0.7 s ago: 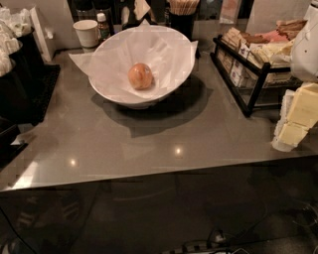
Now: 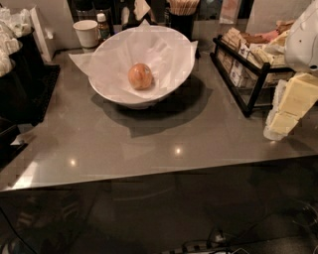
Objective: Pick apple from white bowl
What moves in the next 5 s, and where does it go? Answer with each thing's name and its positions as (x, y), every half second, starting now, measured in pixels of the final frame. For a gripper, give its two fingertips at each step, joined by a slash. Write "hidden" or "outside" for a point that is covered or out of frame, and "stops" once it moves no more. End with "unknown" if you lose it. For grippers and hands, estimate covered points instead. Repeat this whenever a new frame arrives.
robot gripper with yellow fingers: (271, 136)/(266, 49) (256, 113)/(255, 31) (240, 90)/(243, 13) (221, 73)/(229, 2) (195, 68)/(203, 5) (179, 65)/(184, 7) (171, 66)/(180, 10) (154, 68)/(162, 19) (143, 70)/(152, 28) (138, 72)/(146, 35) (137, 76)/(145, 40)

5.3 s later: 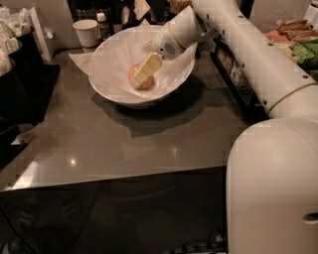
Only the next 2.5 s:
robot gripper with yellow fingers: (135, 84)/(143, 49) (134, 89)/(140, 59) (133, 91)/(138, 66) (134, 91)/(138, 69) (136, 89)/(140, 67) (138, 87)/(142, 64)

